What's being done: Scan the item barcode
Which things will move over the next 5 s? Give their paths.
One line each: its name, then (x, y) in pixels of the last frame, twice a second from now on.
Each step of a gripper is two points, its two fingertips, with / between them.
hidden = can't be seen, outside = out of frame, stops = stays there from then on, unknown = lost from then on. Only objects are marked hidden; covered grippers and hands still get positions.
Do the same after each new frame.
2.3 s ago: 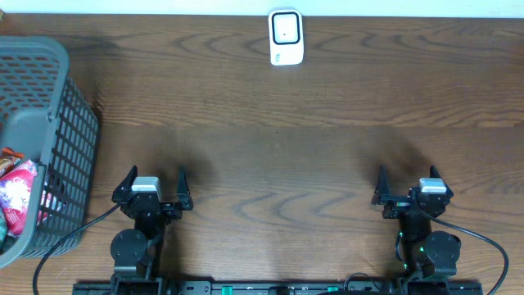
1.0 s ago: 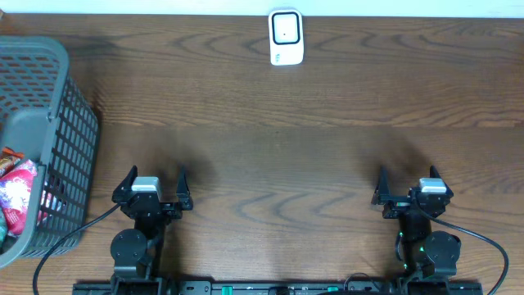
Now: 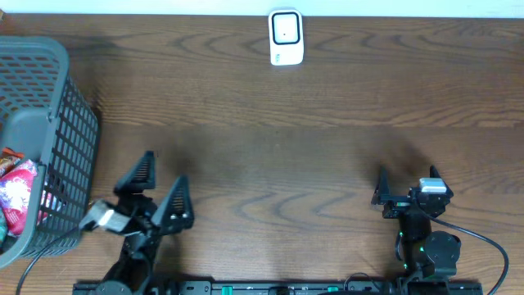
pink and purple packet: (25, 197) (25, 197) (25, 197) (25, 197) (25, 197) (18, 145) (11, 92) (4, 39) (202, 73) (287, 125) (287, 125)
red-orange candy bar: (2, 169) hidden (2, 169) (2, 169) hidden hidden hidden (11, 178) stops
left gripper: (150, 151)/(183, 175) outside outside outside (10, 187)/(36, 179) outside outside outside (246, 70)/(249, 92) (280, 111)/(282, 131) (206, 25)/(208, 54)

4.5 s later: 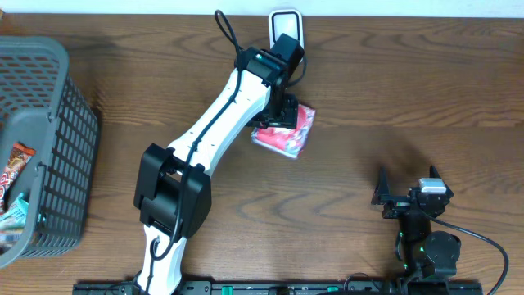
small orange packet: (7, 239) (7, 239) hidden hidden hidden hidden hidden (70, 59) (217, 88) (230, 117) (236, 128)
left gripper: (280, 111)/(282, 131) (206, 25)/(208, 54) (134, 98)/(140, 116) (61, 172)/(71, 177) (3, 232)/(16, 227) (3, 235)/(14, 231) (1, 130)/(7, 138) (66, 52)/(67, 70) (217, 80)/(219, 98) (226, 113)/(240, 121) (126, 82)/(135, 101)

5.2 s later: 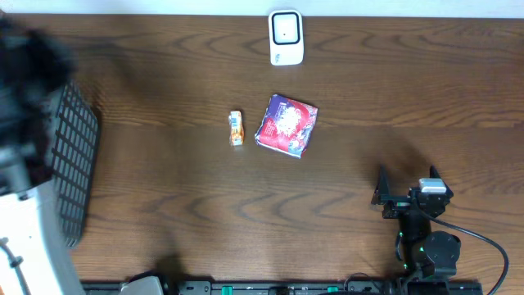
teal packet: hidden (11, 219) hidden hidden hidden hidden (164, 55) hidden (246, 113) stops
left gripper: (57, 53)/(59, 82) outside (3, 208)/(23, 202) (5, 209)/(20, 203) (7, 210)/(18, 205) outside (186, 68)/(191, 82) (242, 111)/(254, 118) (239, 116)/(255, 125) (236, 120)/(238, 148) (217, 111)/(219, 143)

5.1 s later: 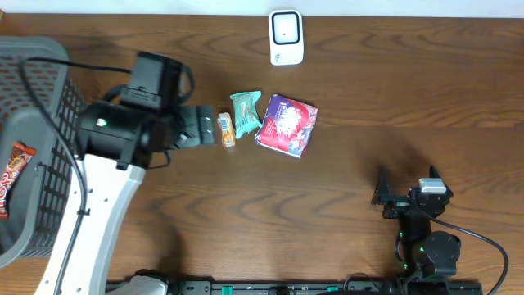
left gripper: (213, 108)/(215, 141) (161, 92)/(175, 125) (169, 83)/(183, 117) (105, 82)/(118, 108) (41, 82)/(54, 99) (11, 108)/(24, 127) (8, 129)/(23, 137) (10, 147)/(26, 141) (12, 151)/(31, 143) (15, 155)/(35, 146) (16, 158)/(37, 149)

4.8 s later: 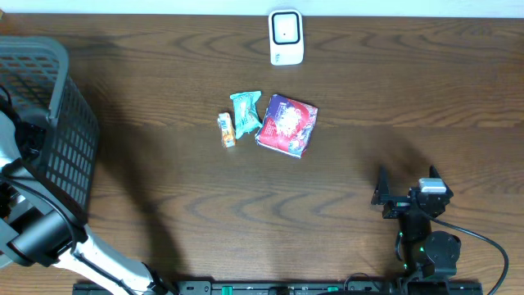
red-orange candy bar: hidden hidden hidden hidden (17, 178) (17, 177) (24, 172) (37, 162) (51, 152) hidden hidden
left gripper: (16, 157)/(38, 147) (15, 159)/(37, 151) (14, 163)/(35, 154) (11, 167)/(34, 159) (12, 172)/(32, 164) (15, 173)/(29, 167) (21, 168)/(32, 164) (31, 153)/(41, 153) (42, 138)/(51, 142) outside outside

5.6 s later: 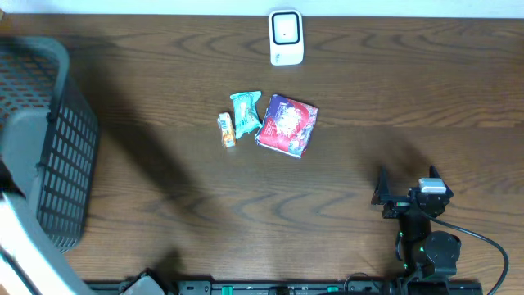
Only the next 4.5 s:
small orange packet: (227, 129) (227, 129) (222, 131) (200, 144) (195, 147) stops
red-orange candy bar: hidden (208, 83) (228, 123) (230, 137) stops
left gripper: outside (203, 82)/(214, 85) (220, 112)/(238, 108) (213, 87)/(222, 112) (209, 90)/(216, 123) stops
right gripper: (382, 166)/(433, 166) (382, 166)/(433, 166) (382, 166)/(433, 166) (382, 166)/(433, 166) (367, 171)/(410, 157) (379, 169)/(426, 143) (355, 139)/(396, 119) (325, 135)/(343, 123) (315, 134)/(325, 129) (309, 116)/(317, 117)

